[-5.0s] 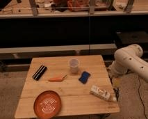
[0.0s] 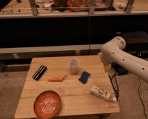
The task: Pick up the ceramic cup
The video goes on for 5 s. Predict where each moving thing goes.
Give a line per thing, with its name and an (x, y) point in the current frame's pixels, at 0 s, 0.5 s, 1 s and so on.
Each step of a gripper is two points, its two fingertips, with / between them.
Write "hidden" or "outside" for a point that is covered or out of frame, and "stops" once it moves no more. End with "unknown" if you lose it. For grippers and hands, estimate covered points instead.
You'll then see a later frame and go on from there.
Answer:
robot's right gripper: (106, 69)/(99, 55) (105, 68)/(97, 53) (103, 66)/(96, 52) (102, 65)/(95, 51) (101, 63)/(93, 50) (100, 62)/(91, 49) (98, 61)/(89, 49) (96, 60)/(86, 49) (94, 60)/(84, 49) (92, 59)/(80, 49) (88, 59)/(76, 50)

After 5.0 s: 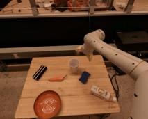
robot's right gripper: (88, 59)/(76, 50) (87, 60)/(74, 52) (86, 62)/(73, 55) (85, 64)/(72, 57) (84, 65)/(72, 59) (83, 66)/(71, 60) (83, 66)/(70, 60) (82, 66)/(70, 60) (82, 66)/(69, 60) stops

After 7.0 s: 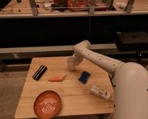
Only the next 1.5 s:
translucent plastic cup: (71, 64) (71, 63) (70, 61) (70, 59)
robot's right gripper: (74, 64)/(74, 63) (75, 63)/(74, 62) (75, 60)/(74, 59) (75, 60)/(74, 60)

